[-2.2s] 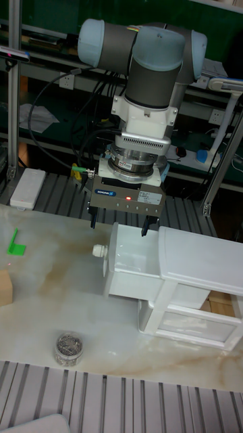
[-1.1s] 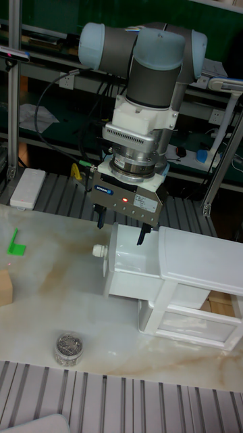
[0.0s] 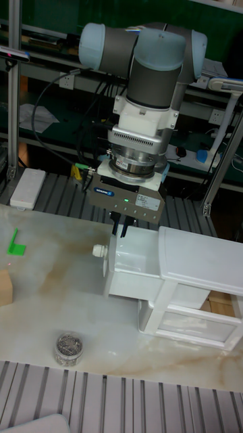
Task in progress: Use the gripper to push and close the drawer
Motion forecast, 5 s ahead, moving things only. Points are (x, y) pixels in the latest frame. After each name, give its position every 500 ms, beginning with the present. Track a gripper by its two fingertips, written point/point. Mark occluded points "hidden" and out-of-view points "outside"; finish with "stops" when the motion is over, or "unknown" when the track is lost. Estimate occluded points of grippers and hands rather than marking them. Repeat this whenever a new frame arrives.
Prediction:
robot gripper: (114, 234)/(123, 237) (111, 232)/(116, 234) (106, 229)/(111, 231) (104, 231)/(109, 232) (103, 234)/(108, 234) (102, 237)/(106, 236) (101, 236)/(105, 235) (101, 235)/(103, 233) (100, 233)/(101, 231) (96, 230)/(98, 228) (93, 228)/(94, 225)

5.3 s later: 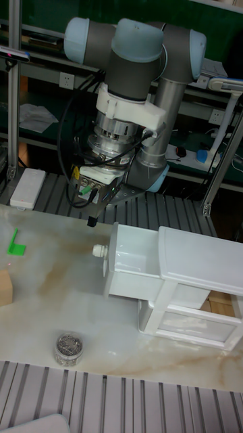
white plastic drawer with white knob: (156, 267) (156, 267) (156, 267) (156, 267) (156, 267) (156, 267) (156, 267) (157, 267) (160, 268) (164, 268) (168, 269)
robot gripper: (91, 226)/(92, 224) (92, 229)/(93, 227) (93, 233)/(94, 230) (93, 237)/(95, 234) (92, 241)/(94, 239) (95, 243)/(97, 241) (99, 244)/(100, 241) (103, 244)/(104, 242) (107, 245)/(108, 242) (112, 245)/(113, 242) (116, 245)/(117, 242)

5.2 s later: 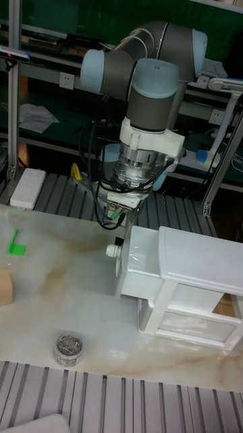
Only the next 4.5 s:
white plastic drawer with white knob: (169, 269) (174, 270) (180, 271) (186, 272) (193, 274) (197, 274) (200, 275) (204, 276) stops
robot gripper: (118, 245)/(119, 242) (123, 245)/(124, 243) (129, 246)/(130, 244) (135, 247)/(136, 245) (141, 248)/(142, 246) (144, 249)/(145, 246) (146, 249)/(147, 247) (148, 250)/(150, 247) (135, 244)/(138, 242) (122, 239)/(126, 238)

